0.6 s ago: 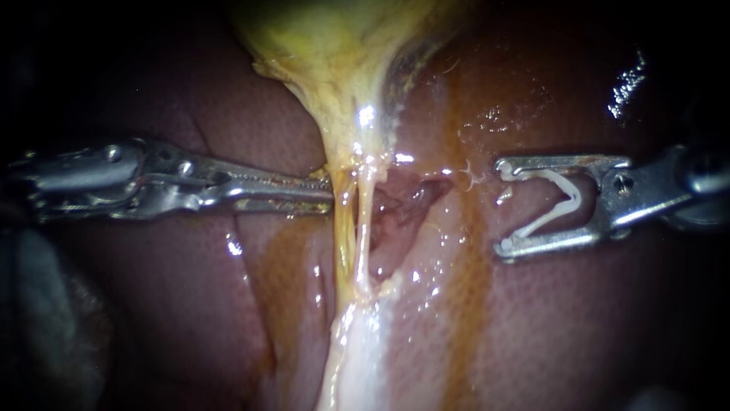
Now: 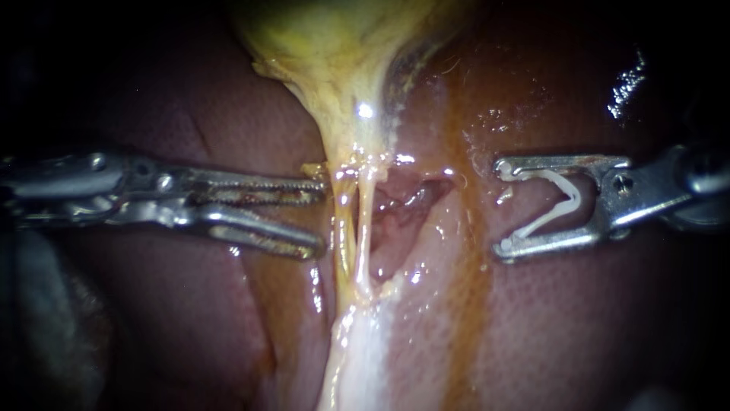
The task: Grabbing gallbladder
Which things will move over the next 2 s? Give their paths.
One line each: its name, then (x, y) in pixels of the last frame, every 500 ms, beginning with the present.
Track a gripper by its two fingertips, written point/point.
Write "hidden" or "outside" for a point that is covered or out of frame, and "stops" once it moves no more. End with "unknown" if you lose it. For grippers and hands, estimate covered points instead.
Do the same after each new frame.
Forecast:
left gripper: (326, 192)/(323, 251) (271, 166)/(266, 248) (325, 144)/(327, 215) (335, 155)/(334, 192) (341, 162)/(338, 178)

